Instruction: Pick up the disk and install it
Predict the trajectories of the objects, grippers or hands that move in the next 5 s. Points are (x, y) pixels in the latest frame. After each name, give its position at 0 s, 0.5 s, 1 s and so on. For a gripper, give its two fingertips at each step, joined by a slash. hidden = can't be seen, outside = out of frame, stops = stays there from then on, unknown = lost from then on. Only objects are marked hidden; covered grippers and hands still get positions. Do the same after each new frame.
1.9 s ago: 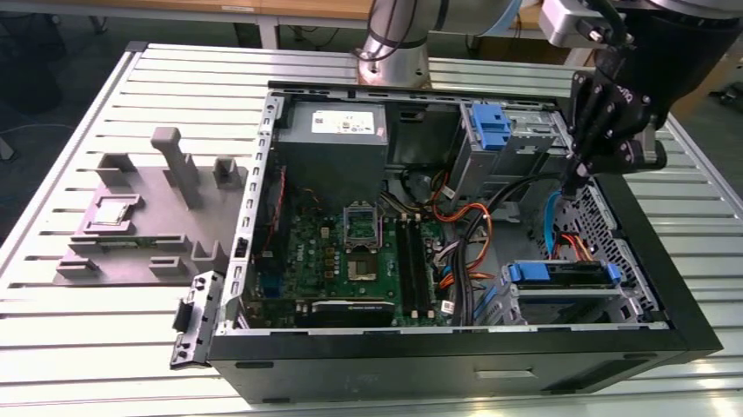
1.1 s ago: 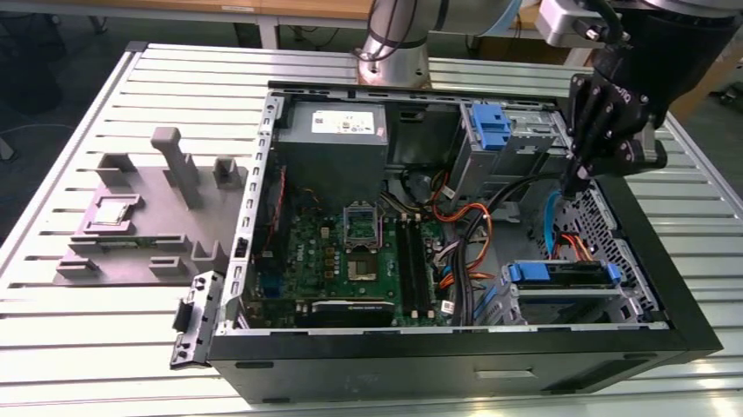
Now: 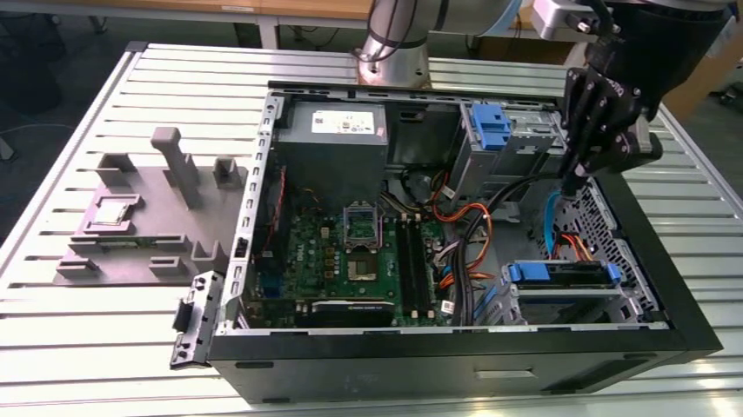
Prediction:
black robot gripper: (569, 195)/(563, 188) (570, 198)/(564, 191) (574, 204)/(567, 197) (578, 211)/(571, 203) (579, 212)/(572, 204) (580, 214)/(573, 206) (579, 215)/(572, 207) (577, 215)/(570, 208) (575, 216)/(568, 209) (574, 218)/(567, 210) (572, 224)/(565, 215)

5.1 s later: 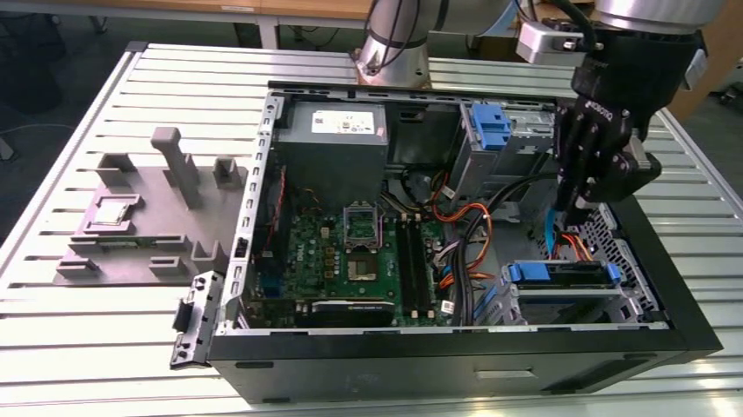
black robot gripper: (571, 225)/(564, 217) (573, 228)/(566, 220) (574, 230)/(567, 222) (572, 233)/(565, 225) (571, 234)/(564, 226) (569, 238)/(563, 230) (568, 243)/(562, 235) (572, 247)/(565, 239) stops

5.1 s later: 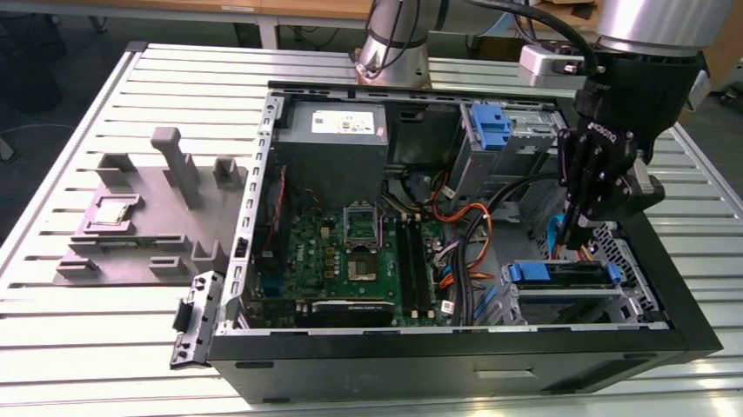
black robot gripper: (572, 248)/(565, 240) (572, 251)/(565, 242) (572, 253)/(565, 245) (572, 256)/(565, 247) (571, 259)/(565, 250) (571, 260)/(565, 251) (570, 262)/(564, 252) stops

